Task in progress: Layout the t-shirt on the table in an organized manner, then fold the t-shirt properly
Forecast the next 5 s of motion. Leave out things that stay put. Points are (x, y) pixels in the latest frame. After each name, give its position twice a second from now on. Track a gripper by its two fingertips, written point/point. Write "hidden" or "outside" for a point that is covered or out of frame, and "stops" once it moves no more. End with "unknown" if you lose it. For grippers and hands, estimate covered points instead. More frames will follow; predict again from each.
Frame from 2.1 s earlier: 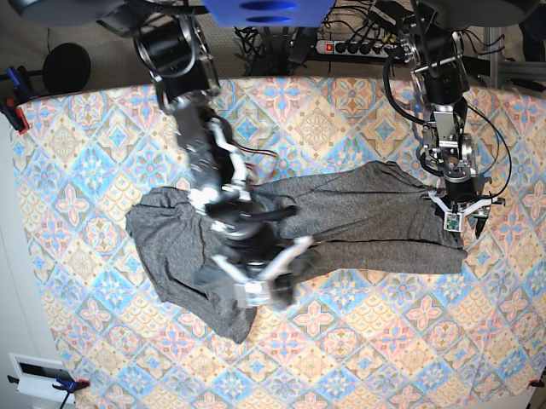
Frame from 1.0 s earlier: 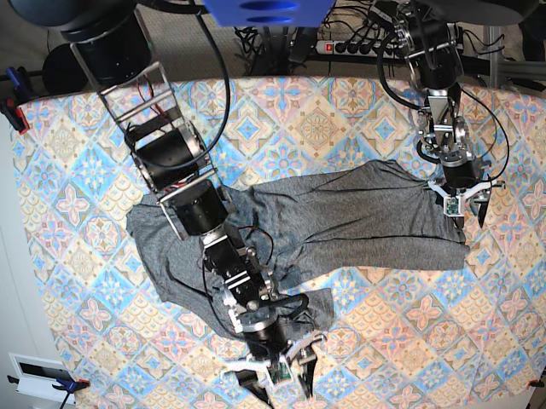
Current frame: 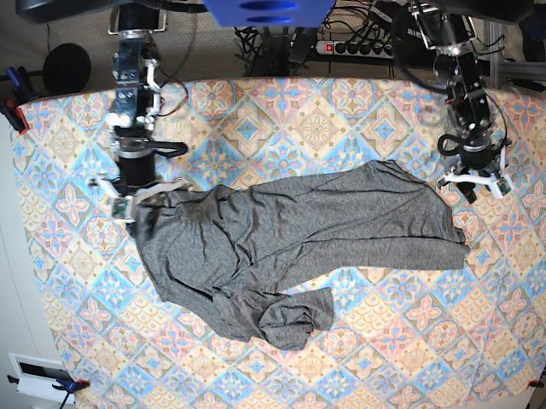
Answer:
grey long-sleeved t-shirt: (282, 239) (282, 239) (282, 239) (282, 239) (282, 239) (282, 239) (282, 239) (283, 237) (281, 230) (278, 225) (276, 223)
robot's left gripper: (481, 187)/(465, 197) (427, 186)/(409, 188) (417, 176)/(400, 180) (413, 183)/(396, 187) (413, 182)/(396, 186) (413, 183)/(396, 186) (413, 183)/(396, 187) (425, 182)/(408, 186) (427, 182)/(410, 186) (433, 180)/(415, 184) (464, 171)/(447, 175)
robot's right gripper: (154, 229)/(143, 228) (125, 215)/(113, 214) (132, 202)/(121, 201) (188, 164)/(181, 161) (172, 184)/(167, 178) (179, 181)/(174, 175) (175, 190)/(174, 188) (164, 186)/(164, 186) (181, 152)/(180, 152) (159, 140)/(156, 138) (133, 126)/(123, 118)

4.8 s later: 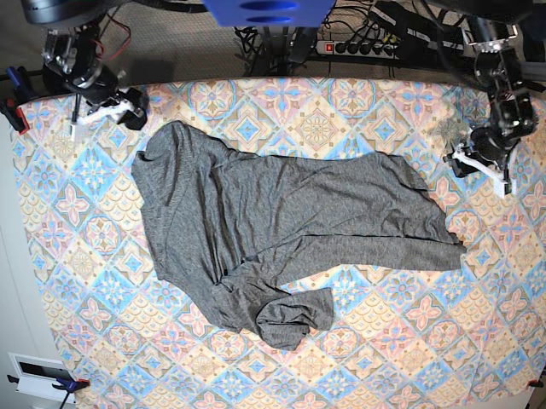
grey long-sleeved t-shirt: (276, 223) (276, 223) (276, 223) (276, 223) (276, 223) (280, 226) (290, 246) stops
robot's left gripper: (468, 166)/(451, 171) (434, 167)/(416, 168) (420, 178)/(402, 179) (421, 177)/(403, 179) (414, 183)/(413, 183) (413, 206)/(413, 206) (458, 222)/(457, 222) (470, 226)/(470, 226) (468, 210)/(467, 211) (459, 208)/(458, 208) (458, 204)/(457, 204)
robot's right gripper: (148, 122)/(137, 115) (139, 146)/(128, 138) (173, 151)/(162, 145) (171, 135)/(162, 127) (177, 128)/(176, 128) (185, 151)/(185, 151) (222, 212)/(222, 211) (227, 263)/(225, 262) (205, 202)/(195, 195) (185, 187)/(173, 180) (185, 181)/(173, 175)

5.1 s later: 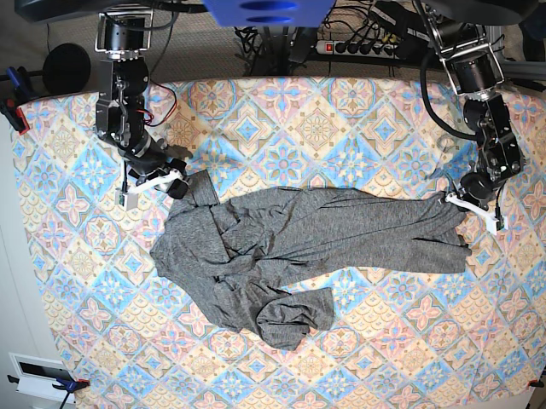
grey long-sleeved t-shirt: (290, 248) (290, 248) (290, 246) (289, 241) (291, 242) (294, 239) (301, 239) (315, 237) (319, 234) stops
robot's left gripper: (458, 204)/(457, 205) (458, 204)/(457, 205) (458, 205)/(458, 205) (458, 205)/(457, 205) (460, 205)/(459, 205) (463, 206)/(462, 206) (470, 211)/(469, 212) (508, 211)/(507, 211) (507, 210)/(506, 210) (504, 207)/(503, 208) (502, 206)/(501, 207)
robot's right gripper: (188, 183)/(176, 177) (204, 184)/(191, 178) (221, 162)/(221, 162) (264, 112)/(263, 112) (306, 133)/(305, 133) (355, 82)/(355, 82) (395, 107)/(394, 108) (398, 120)/(398, 121) (418, 89)/(411, 113) (361, 237)/(337, 253) (312, 215)/(289, 226)

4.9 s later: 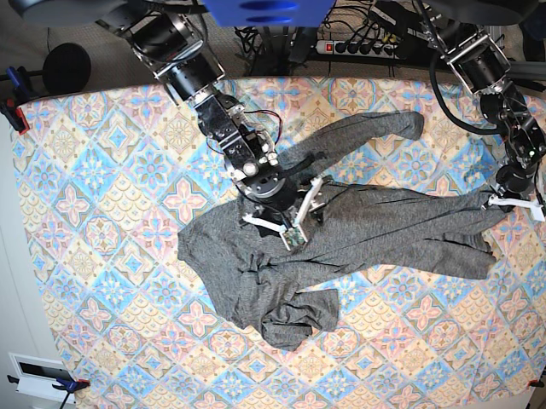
grey long-sleeved t-shirt: (319, 234) (319, 234) (319, 234) (319, 234) (319, 234) (314, 232) (310, 226) (310, 220) stops
robot's left gripper: (502, 206)/(501, 207) (501, 202)/(500, 202) (502, 202)/(501, 203) (502, 203)/(501, 204) (501, 203)/(501, 203) (502, 203)/(501, 204) (494, 206)/(493, 207) (494, 206)/(494, 206) (496, 203)/(491, 207) (508, 199)/(494, 209) (509, 188)/(494, 197)
robot's right gripper: (320, 220)/(296, 231) (283, 241)/(259, 248) (269, 240)/(244, 246) (283, 217)/(260, 225) (271, 216)/(270, 216) (219, 167)/(218, 167) (211, 127)/(210, 127) (267, 80)/(267, 80) (279, 89)/(274, 94) (261, 106)/(241, 118) (215, 155)/(193, 160)

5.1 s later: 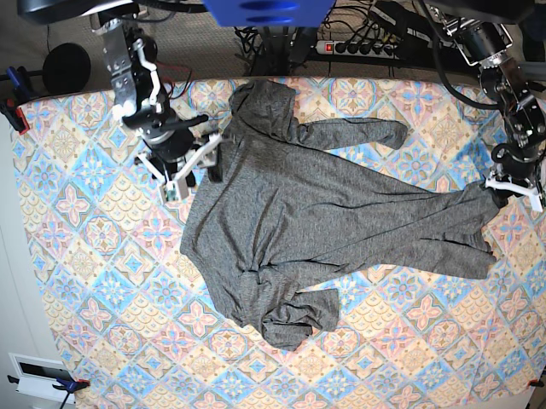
grey long-sleeved t-shirt: (310, 216) (310, 216) (310, 216) (308, 217) (307, 217) (305, 217) (305, 217) (305, 217) (303, 217) (291, 215) (282, 214)
robot's left gripper: (512, 192)/(496, 201) (486, 190)/(483, 191) (482, 185)/(480, 185) (482, 184)/(481, 184) (482, 184)/(481, 185) (482, 184)/(481, 185) (481, 184)/(480, 184) (480, 180)/(479, 180) (480, 180)/(479, 180) (478, 176)/(477, 177) (480, 171)/(457, 179)
robot's right gripper: (220, 168)/(197, 172) (245, 215)/(245, 215) (234, 192)/(234, 192) (179, 204)/(179, 204) (152, 200)/(150, 200) (185, 192)/(173, 186) (196, 186)/(184, 182) (204, 201)/(194, 196) (190, 197)/(190, 197) (157, 195)/(157, 194) (146, 192)/(145, 192)

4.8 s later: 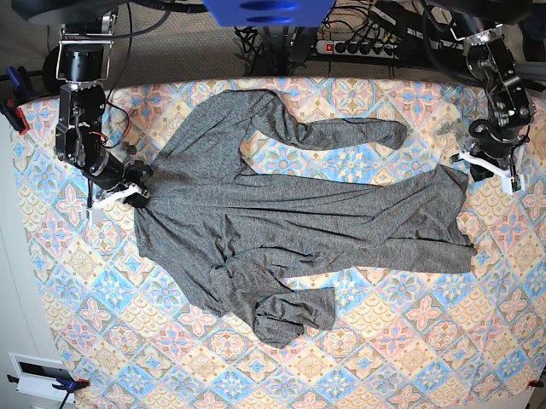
robot's left gripper: (481, 173)/(472, 175) (469, 184)/(448, 191) (437, 205)/(436, 205) (452, 225)/(452, 225) (455, 256)/(454, 256) (432, 292)/(432, 292) (451, 300)/(451, 301) (464, 257)/(450, 271) (465, 202)/(456, 207) (454, 201)/(438, 207) (457, 208)/(439, 214)

